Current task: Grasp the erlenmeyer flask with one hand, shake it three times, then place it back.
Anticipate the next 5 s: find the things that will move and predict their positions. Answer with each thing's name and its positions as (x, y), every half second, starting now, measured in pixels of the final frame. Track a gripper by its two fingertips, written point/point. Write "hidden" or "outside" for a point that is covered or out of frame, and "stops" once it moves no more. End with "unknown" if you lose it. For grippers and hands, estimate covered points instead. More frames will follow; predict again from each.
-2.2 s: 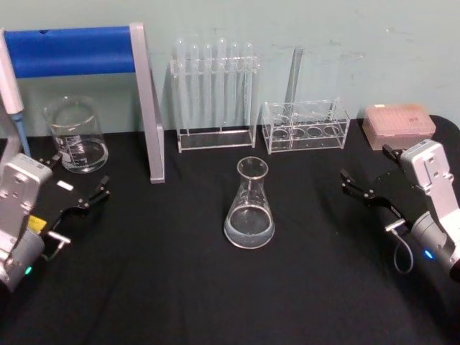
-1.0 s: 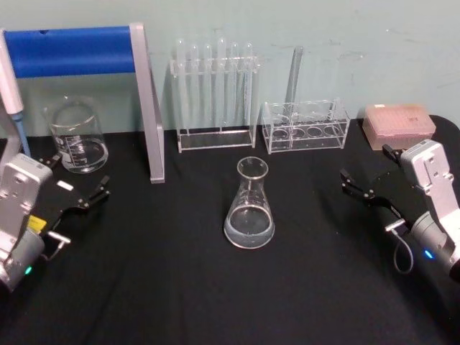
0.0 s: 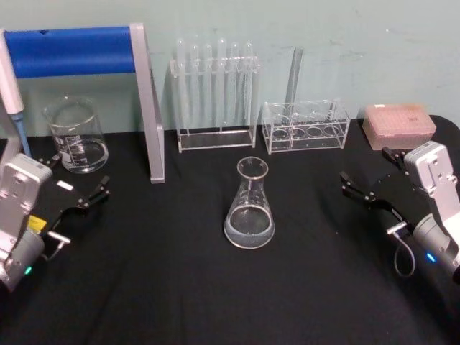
glass erlenmeyer flask: (249, 206) (249, 206) (249, 206) (249, 206) (249, 206) (249, 206) (249, 206) (249, 206) (249, 206) (254, 190) (260, 173)
robot's right gripper: (346, 174)/(386, 151) (340, 192)/(379, 168) (311, 215)/(347, 191) (277, 216)/(310, 189) (251, 210)/(283, 182) (233, 194)/(265, 168) (226, 181)/(258, 156) (226, 180)/(259, 155) (230, 176)/(253, 158) (236, 170)/(251, 159) (242, 140)/(258, 129)

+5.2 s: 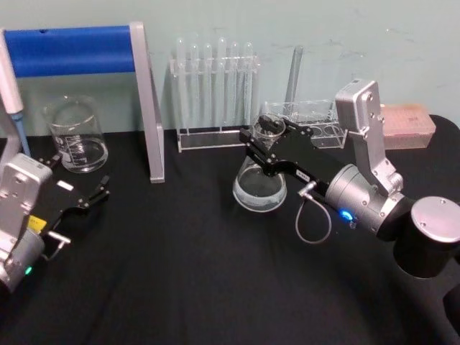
glass erlenmeyer flask: (262, 167) (261, 167) (228, 188) (212, 201) (222, 194) (269, 163) (291, 154) (265, 170) (231, 192) (224, 200) (265, 170)
robot's right gripper: (245, 131)/(262, 119) (244, 131)/(260, 119) (207, 153)/(223, 139) (174, 181)/(189, 164) (197, 160)/(213, 145) (258, 125)/(275, 114) (286, 114)/(304, 105) (247, 134)/(263, 123) (202, 164)/(217, 150) (194, 172)/(209, 157) (250, 134)/(267, 123)

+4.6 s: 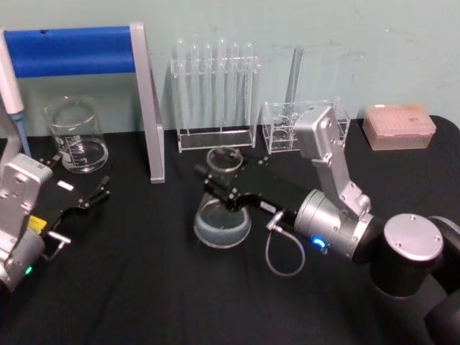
glass erlenmeyer flask: (223, 201) (275, 162) (305, 150) (283, 160) (241, 182) (232, 190) (256, 172) (280, 154) (285, 152) (272, 160) (256, 170)
robot's right gripper: (201, 166)/(217, 152) (262, 127)/(279, 117) (298, 112)/(316, 104) (269, 124)/(286, 114) (218, 150)/(234, 137) (195, 168)/(210, 153) (224, 145)/(240, 132) (266, 119)/(284, 108) (281, 112)/(299, 102) (254, 126)/(271, 116) (237, 136)/(253, 124)

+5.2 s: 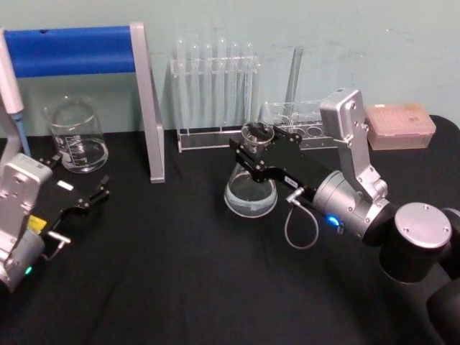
glass erlenmeyer flask: (252, 173) (246, 190) (244, 202) (244, 207) stops
robot's right gripper: (235, 139)/(251, 127) (229, 157)/(245, 145) (226, 170)/(241, 158) (225, 175)/(240, 163) (225, 178)/(240, 166) (225, 178)/(240, 166) (218, 183)/(247, 160) (217, 186)/(250, 159) (227, 195)/(259, 168) (257, 208)/(290, 180) (299, 179)/(336, 156)

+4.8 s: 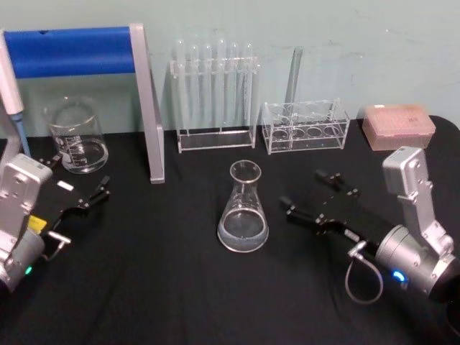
robot's right gripper: (285, 199)/(319, 173) (310, 154)/(349, 132) (313, 144)/(352, 119) stops

